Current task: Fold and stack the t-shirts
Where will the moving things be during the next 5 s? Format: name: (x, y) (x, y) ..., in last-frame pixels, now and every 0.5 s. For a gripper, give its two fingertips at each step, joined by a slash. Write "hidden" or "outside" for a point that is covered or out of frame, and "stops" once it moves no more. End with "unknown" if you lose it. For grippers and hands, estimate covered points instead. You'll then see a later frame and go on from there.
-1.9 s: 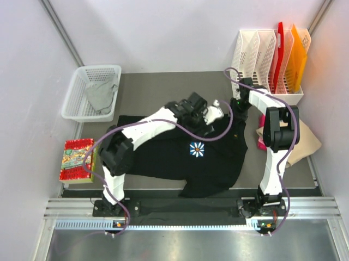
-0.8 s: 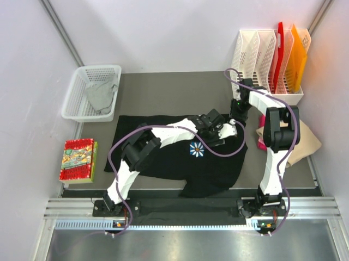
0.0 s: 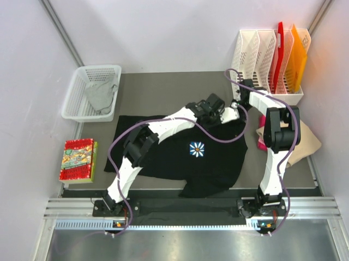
robot's left gripper: (211, 122)/(212, 125) (205, 119)/(206, 122) (208, 124)/(210, 135) (207, 133)/(209, 143) (211, 132)/(212, 133) (209, 121)/(210, 125) (205, 118)/(208, 123) (212, 131)/(213, 134) (215, 134)/(218, 142) (218, 130)/(218, 131) (211, 118)/(211, 118)

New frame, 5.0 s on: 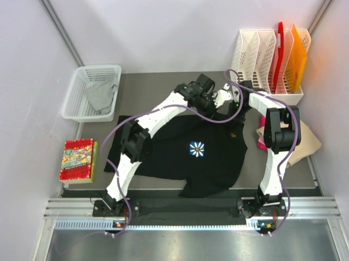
robot's left gripper: (211, 118)/(211, 118) (208, 135)/(208, 139) (196, 128)/(197, 130) (192, 116)/(194, 118) (199, 117)/(201, 119) (202, 125)/(204, 127) (202, 142)/(203, 145) (199, 136)/(200, 139) (207, 125)/(209, 128) (209, 128)/(211, 130) (210, 132)/(210, 132)
robot's right gripper: (226, 124)/(230, 125) (227, 124)/(230, 125) (237, 116)/(241, 117) (237, 117)/(241, 118) (231, 119)/(234, 121) (229, 124)/(232, 125) (231, 124)/(234, 125) stops

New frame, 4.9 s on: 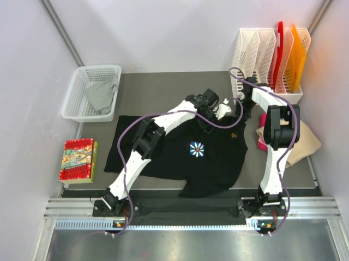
robot's left gripper: (210, 132)/(210, 132) (209, 136)/(209, 136) (204, 133)/(204, 133) (165, 113)/(166, 113) (159, 133)/(159, 133) stops
robot's right gripper: (234, 123)/(236, 124) (234, 123)/(236, 123) (233, 122)/(236, 123) (215, 112)/(226, 114) (202, 126)/(209, 127) (202, 130)/(210, 131) (207, 128)/(215, 130) (204, 129)/(211, 131) (205, 131)/(207, 131) (201, 133)/(202, 133) (198, 156)/(200, 156)

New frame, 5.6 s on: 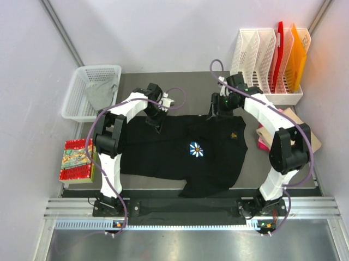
robot's left gripper: (159, 132)/(160, 132) (159, 132)/(159, 132) (158, 131)/(159, 131) (158, 131)/(158, 131) (157, 128)/(157, 128) (156, 128)/(156, 128) (143, 138)/(143, 138) (143, 135)/(143, 135) (141, 135)/(141, 135) (136, 137)/(136, 137) (136, 137)/(136, 137)
robot's right gripper: (207, 119)/(215, 120) (202, 129)/(208, 129) (194, 153)/(200, 153) (221, 121)/(229, 123) (223, 129)/(230, 131) (228, 128)/(236, 131) (233, 127)/(241, 129) (233, 124)/(240, 126) (236, 125)/(238, 125) (240, 125)/(241, 125) (243, 121)/(253, 124)

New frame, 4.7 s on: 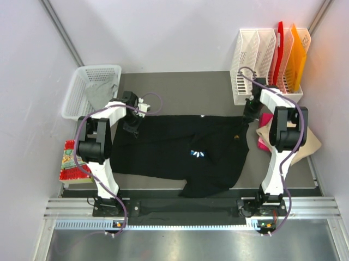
robot's right gripper: (244, 123)/(245, 124) (238, 122)/(256, 127) (223, 156)/(240, 155) (215, 157)/(226, 156) (214, 159)/(223, 159) (214, 157)/(219, 157) (215, 158)/(217, 158) (220, 163)/(221, 163) (226, 166)/(226, 166) (230, 166)/(233, 166) (223, 165)/(231, 165)

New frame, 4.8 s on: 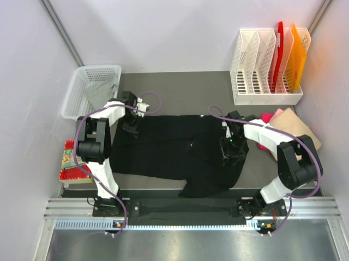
black t-shirt with daisy print: (183, 151) (183, 151) (183, 151) (183, 151) (183, 151) (183, 151) (183, 148) (183, 145) (182, 139) stops
robot's left gripper: (136, 137)/(137, 137) (136, 137)/(137, 137) (136, 137)/(137, 137) (136, 137)/(137, 137) (136, 137)/(137, 137) (135, 135)/(136, 135) (136, 134)/(136, 134) (136, 134)/(136, 134) (136, 112)/(136, 112) (126, 146)/(127, 146) (121, 162)/(121, 163)
robot's right gripper: (225, 164)/(233, 164) (223, 165)/(228, 165) (222, 165)/(223, 165) (227, 168)/(227, 168) (225, 166)/(235, 166) (222, 131)/(235, 133) (223, 128)/(236, 129) (221, 119)/(233, 120) (220, 109)/(238, 109) (204, 159)/(222, 149) (205, 175)/(221, 163)

